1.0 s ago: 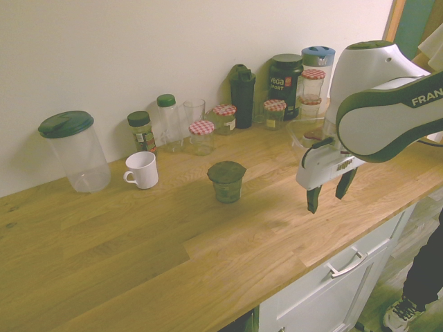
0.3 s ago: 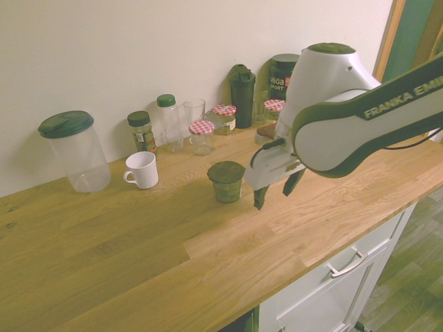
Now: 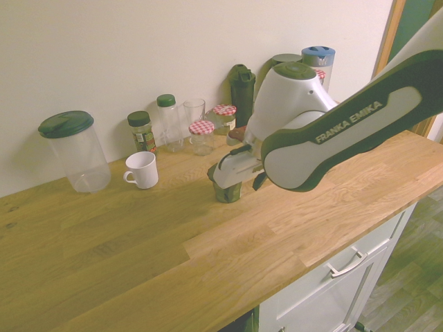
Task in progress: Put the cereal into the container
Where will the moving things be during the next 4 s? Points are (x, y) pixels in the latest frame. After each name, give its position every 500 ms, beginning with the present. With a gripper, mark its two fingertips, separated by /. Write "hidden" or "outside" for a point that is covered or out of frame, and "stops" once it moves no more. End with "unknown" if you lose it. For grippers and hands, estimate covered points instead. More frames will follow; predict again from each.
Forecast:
green cereal cup: (227, 182) (221, 182) (221, 182) (227, 163) (271, 127) (308, 116) (322, 125) (321, 130) (320, 133)
robot gripper: (228, 201)/(255, 190) (209, 196)/(237, 185) (210, 194)/(235, 184) (215, 176)/(241, 166) (260, 139)/(285, 132) (296, 127)/(320, 120) (310, 135)/(333, 129) (309, 140)/(333, 135) (308, 144)/(332, 139)

